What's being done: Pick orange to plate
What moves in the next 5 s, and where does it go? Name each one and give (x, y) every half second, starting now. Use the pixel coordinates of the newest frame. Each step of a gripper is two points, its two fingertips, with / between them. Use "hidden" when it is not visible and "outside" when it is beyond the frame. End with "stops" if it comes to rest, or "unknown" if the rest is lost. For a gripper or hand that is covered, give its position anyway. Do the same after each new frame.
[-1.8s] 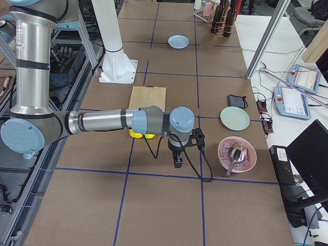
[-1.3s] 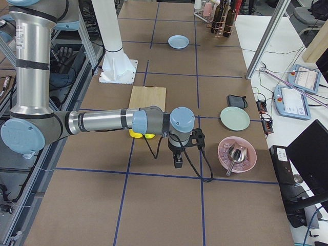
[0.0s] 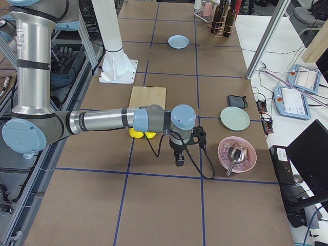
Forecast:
light blue plate: (178, 42) (178, 42) (178, 42) (178, 42) (178, 42) (179, 43) (181, 53) (183, 64) (184, 73) stops
robot's left gripper: (195, 1)/(190, 5) (187, 23)/(184, 26) (181, 31)/(180, 35) (179, 37)/(179, 39) (179, 39)/(179, 39) (181, 38)/(181, 38) (188, 46)/(188, 46) (187, 62)/(187, 63) (185, 66)/(185, 66) (186, 54)/(186, 58) (196, 27)/(192, 32)
robot's right gripper: (175, 145)/(178, 162) (175, 145)/(178, 163) (175, 145)/(178, 163) (175, 145)/(177, 163) (175, 145)/(177, 163) (175, 145)/(177, 163) (175, 145)/(177, 163) (175, 146)/(177, 163) (175, 146)/(177, 163) (180, 139)/(184, 157) (182, 131)/(188, 147)

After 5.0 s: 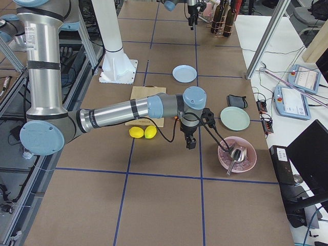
orange fruit: (179, 114) (179, 114) (179, 114) (179, 114) (179, 114) (179, 114) (179, 114) (179, 114) (180, 107) (183, 92) (185, 76)
robot's left gripper: (196, 26)/(192, 30) (195, 3)/(191, 7) outside/(181, 0) outside stops
robot's right gripper: (183, 130)/(189, 146) (191, 116)/(196, 131) (194, 109)/(200, 122) (193, 103)/(199, 116) (191, 107)/(197, 119) (186, 103)/(190, 114) (182, 107)/(185, 117) (179, 109)/(182, 119) (178, 110)/(181, 119) (181, 99)/(184, 107) (185, 74)/(186, 80)

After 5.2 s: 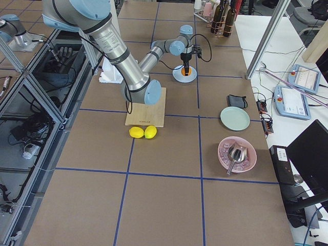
robot's right gripper: (185, 69)/(186, 75) (184, 69)/(185, 74) (185, 71)/(185, 76) (185, 69)/(185, 76) (191, 64)/(191, 72) (196, 71)/(198, 80) (196, 98)/(203, 109) (187, 127)/(195, 140) (174, 144)/(180, 160) (168, 149)/(171, 165) (168, 147)/(171, 164)

